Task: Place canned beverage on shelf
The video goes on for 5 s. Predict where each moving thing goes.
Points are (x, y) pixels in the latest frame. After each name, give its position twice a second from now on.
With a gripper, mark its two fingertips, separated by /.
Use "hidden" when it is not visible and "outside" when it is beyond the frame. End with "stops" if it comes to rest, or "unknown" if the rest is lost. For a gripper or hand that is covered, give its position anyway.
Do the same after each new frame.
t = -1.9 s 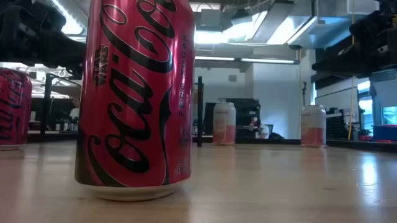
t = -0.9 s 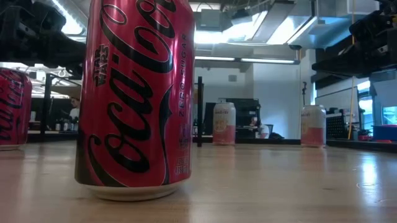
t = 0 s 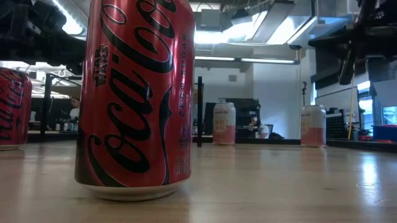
white and pink sparkling water can: (313, 126) (313, 126) (313, 126) (313, 126) (313, 126) (313, 126) (313, 126) (313, 126) (313, 126) (310, 122) (286, 98)
robot's left gripper: (104, 50)/(104, 50) (108, 37)/(108, 37) (107, 34)/(107, 34) (105, 42)/(105, 42) (103, 46)/(103, 45) (102, 47)/(102, 47) (102, 47)/(102, 47) (102, 47)/(102, 47) (102, 47)/(102, 46) (104, 46)/(106, 37) (104, 39)/(106, 28)
robot's right gripper: (308, 44)/(308, 44) (302, 51)/(302, 51) (294, 56)/(294, 56) (293, 66)/(298, 68) (296, 76)/(312, 79) (299, 95)/(316, 96) (303, 106)/(321, 105) (303, 115)/(321, 113) (303, 115)/(319, 113) (305, 114)/(316, 113) (286, 83)/(294, 87)

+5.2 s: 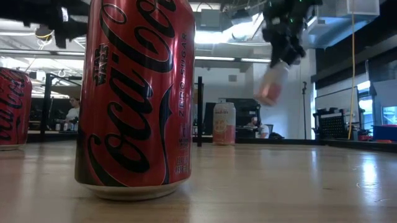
white and pink sparkling water can: (272, 83) (236, 45) (207, 27) (194, 23) (189, 28) (186, 34) (182, 41) (181, 66) (183, 77) stops
robot's left gripper: (104, 28)/(106, 14) (127, 7)/outside (155, 18)/(159, 6) (163, 34)/(167, 23) (166, 39)/(170, 29) (166, 38)/(171, 28) (128, 28)/(132, 20) (117, 22)/(121, 14) stops
robot's right gripper: (271, 66)/(277, 72) (240, 23)/(244, 34) (213, 10)/(217, 23) (201, 3)/(204, 18) (192, 6)/(196, 19) (184, 14)/(189, 25) (186, 26)/(193, 34) (183, 50)/(190, 55) (185, 56)/(191, 60) stops

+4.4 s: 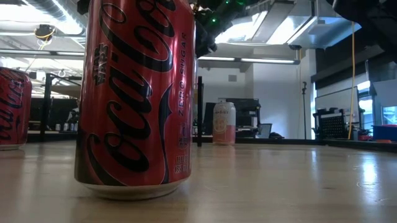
white and pink sparkling water can: (224, 124) (224, 124) (224, 124) (224, 124) (224, 124) (224, 124) (224, 124) (225, 124) (226, 108) (227, 89) (221, 51)
robot's right gripper: (184, 57)/(190, 61) (183, 57)/(190, 61) (192, 34)/(200, 41) (215, 42)/(221, 50) (230, 68)/(236, 76) (226, 82)/(234, 89) (217, 103)/(226, 106) (219, 112)/(228, 113) (222, 116)/(228, 116) (223, 79)/(230, 82) (218, 38)/(222, 46)

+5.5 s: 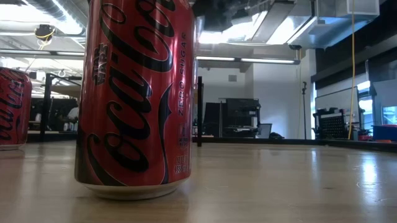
robot's left gripper: (126, 8)/outside (126, 7)/outside (126, 7)/outside (126, 7)/outside (126, 7)/outside (127, 7)/outside (143, 9)/outside (156, 43)/(157, 28) (162, 77)/(164, 62) (174, 93)/(174, 86) (185, 101)/(185, 91)
robot's right gripper: (186, 19)/(192, 29) (180, 46)/(187, 52) (181, 59)/(188, 64) (181, 62)/(187, 67) (179, 62)/(189, 68) (194, 23)/(201, 34) (237, 14)/(236, 26) (244, 49)/(243, 63) (234, 49)/(234, 65) (227, 56)/(228, 71) (214, 72)/(215, 85)

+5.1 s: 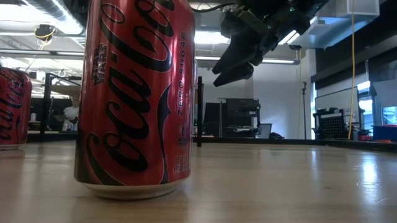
robot's left gripper: (187, 100)/(187, 89) (190, 93)/(191, 84) (176, 32)/(178, 17) (146, 11)/outside (137, 19)/(142, 11) (154, 43)/(159, 36) (166, 60)/(171, 55) (166, 64)/(173, 57) (162, 54)/(170, 46) (156, 16)/(157, 1) outside
robot's right gripper: (214, 72)/(215, 85) (214, 60)/(214, 75) (218, 7)/(218, 27) (216, 6)/(220, 23) (221, 15)/(227, 28) (225, 21)/(230, 33) (226, 22)/(230, 34) (226, 24)/(231, 35) (226, 24)/(231, 35) (222, 6)/(226, 23) outside/(255, 17)

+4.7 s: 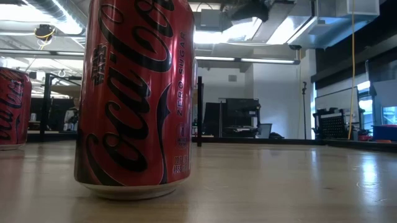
blue and silver Red Bull can: hidden hidden hidden hidden hidden hidden hidden hidden hidden (290, 71) (256, 87)
robot's left gripper: (157, 4)/outside (163, 0)/outside (166, 6)/outside (169, 10)/outside (169, 11)/outside (169, 10)/outside (169, 10)/outside (169, 10)/outside (157, 13)/outside outside (119, 5)/outside
robot's right gripper: outside/(233, 20) outside/(281, 10) (351, 4)/(349, 27) outside outside outside outside outside (364, 66)/(362, 76) (265, 57)/(263, 64) (231, 79)/(232, 86)

